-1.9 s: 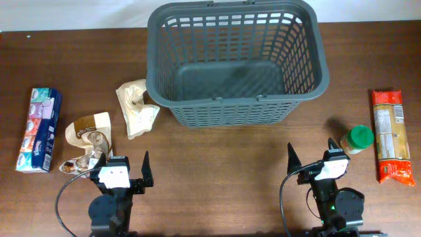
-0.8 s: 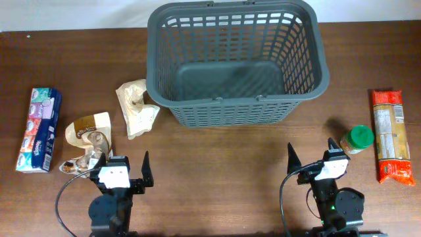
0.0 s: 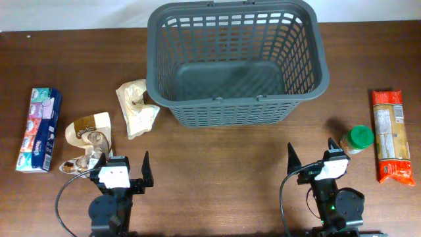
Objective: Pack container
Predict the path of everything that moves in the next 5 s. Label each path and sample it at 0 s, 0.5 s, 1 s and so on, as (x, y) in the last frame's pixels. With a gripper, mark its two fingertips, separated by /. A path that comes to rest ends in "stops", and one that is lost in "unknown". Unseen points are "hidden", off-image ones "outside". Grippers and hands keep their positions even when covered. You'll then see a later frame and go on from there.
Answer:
robot's left gripper: (110, 155)/(145, 153) (110, 155)/(145, 153) (113, 152)/(148, 153) (96, 141)/(135, 140) (111, 122)/(146, 122) (115, 112)/(149, 112) (113, 116)/(142, 103) (121, 101)/(148, 87) (129, 114)/(155, 101) (130, 118)/(156, 107) (140, 115)/(144, 113)

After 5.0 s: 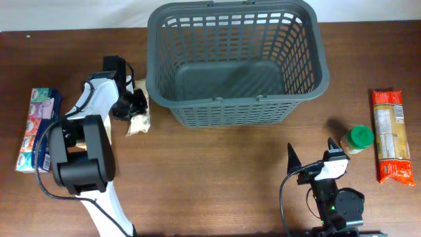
plain cream pouch: (137, 107) (136, 103) (116, 63) (134, 27) (207, 30) (223, 48) (223, 66) (222, 81) stops
robot's left gripper: (140, 115)/(144, 113) (142, 112)/(142, 112) (121, 73)/(121, 73) (130, 21)/(130, 21) (216, 31)/(216, 31) (217, 65)/(217, 65) (206, 75)/(222, 76) (202, 55)/(231, 57) (122, 43)/(163, 36) (88, 45)/(129, 33) (56, 59)/(105, 45)

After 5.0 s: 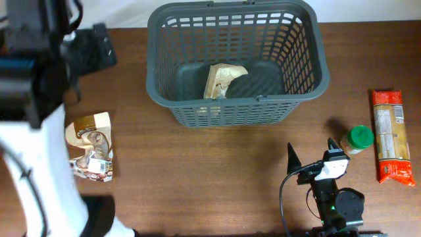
brown and cream printed bag: (89, 147) (89, 147) (89, 147) (89, 147) (91, 146) (91, 145) (90, 142) (79, 116) (90, 65) (153, 37) (206, 41)
robot's left gripper: (56, 59)/(105, 45) (72, 127)/(113, 116) (77, 141)/(113, 132) (73, 151)/(106, 141) (80, 152)/(111, 143) (85, 152)/(114, 144) (99, 145)/(101, 144) (96, 127)/(97, 126) (84, 62)/(85, 62) (169, 11)/(171, 12) (223, 30)/(224, 30)

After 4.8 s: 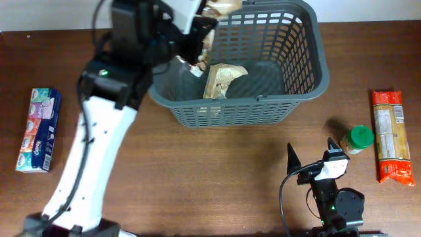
brown and cream printed bag: (203, 34) (210, 51) (211, 63) (206, 71) (201, 76) stops
robot's left gripper: (211, 20)/(212, 21) (224, 44)/(225, 44) (220, 67)/(221, 67) (207, 65)/(236, 70) (206, 32)/(239, 38) (101, 44)/(141, 38) (34, 68)/(73, 50) outside/(31, 93) (27, 124)/(59, 108) (21, 118)/(56, 108) (22, 130)/(55, 121)

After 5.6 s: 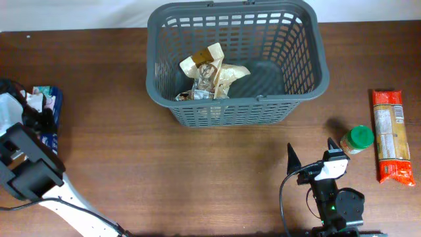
Kleenex tissue multipack: (42, 128) (48, 120) (105, 60) (161, 18) (214, 47) (236, 70) (235, 97) (234, 110) stops
robot's left gripper: (47, 133)/(55, 131) (56, 122)/(60, 120) (69, 27)/(74, 26) outside (234, 55)/(237, 60) (227, 84)/(230, 88) (222, 65)/(238, 94) outside/(212, 23) (28, 43)/(69, 25) outside/(33, 41) outside/(33, 40)

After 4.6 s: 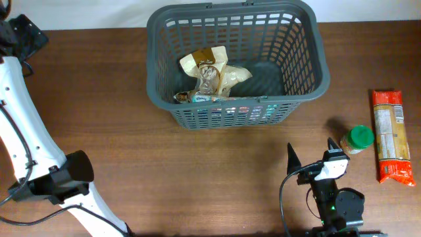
robot's right gripper: (291, 144)/(325, 139) (293, 143)/(327, 139) (316, 138)/(355, 141) (339, 118)/(388, 113) (370, 110)/(412, 120) (365, 106)/(400, 118) (352, 114)/(382, 127) (344, 123)/(372, 137) (341, 127)/(368, 141) (340, 129)/(368, 143) (336, 137)/(363, 152)

